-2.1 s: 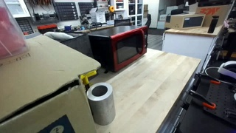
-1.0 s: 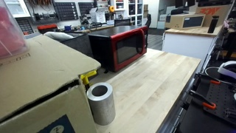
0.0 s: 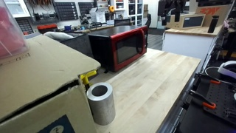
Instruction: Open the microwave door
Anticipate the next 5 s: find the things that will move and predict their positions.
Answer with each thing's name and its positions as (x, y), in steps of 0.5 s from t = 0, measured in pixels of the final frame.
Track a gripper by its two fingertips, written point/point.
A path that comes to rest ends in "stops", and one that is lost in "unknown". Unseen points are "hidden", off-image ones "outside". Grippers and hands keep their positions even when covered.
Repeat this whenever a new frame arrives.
gripper: (176, 22)/(164, 25) (167, 29)/(157, 33) (162, 30)/(154, 35) (161, 30)/(154, 35) (160, 32)/(153, 37) (155, 33)/(149, 38) (149, 35)/(143, 39) (145, 37)/(142, 39) (145, 38)/(143, 39) (145, 38)/(143, 39) (154, 40)/(152, 41)

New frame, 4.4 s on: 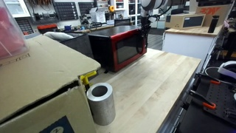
red microwave door: (129, 48) (132, 49) (134, 49) (136, 50) (136, 50) (136, 50) (136, 50) (136, 50) (136, 50) (138, 52) (141, 54)
gripper: (145, 38)/(143, 39) (152, 39)/(150, 40) (170, 47)/(165, 49) (185, 32)/(179, 36) (180, 14)/(174, 17) (166, 19)/(158, 21) (156, 25)/(147, 28) (151, 32)/(142, 34) (151, 35)/(142, 36) (153, 36)/(144, 38) (159, 39)/(147, 41)

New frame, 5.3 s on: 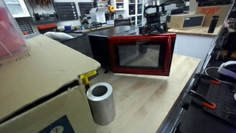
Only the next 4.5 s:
red microwave door: (142, 55) (141, 60) (139, 64) stops
gripper: (162, 40)/(149, 43) (165, 44)/(149, 47) (164, 51)/(146, 54) (173, 42)/(153, 46) (192, 20)/(174, 29) (189, 13)/(177, 22) (174, 10)/(166, 15) (168, 11)/(161, 12) (168, 8)/(161, 8) (173, 7)/(166, 8)

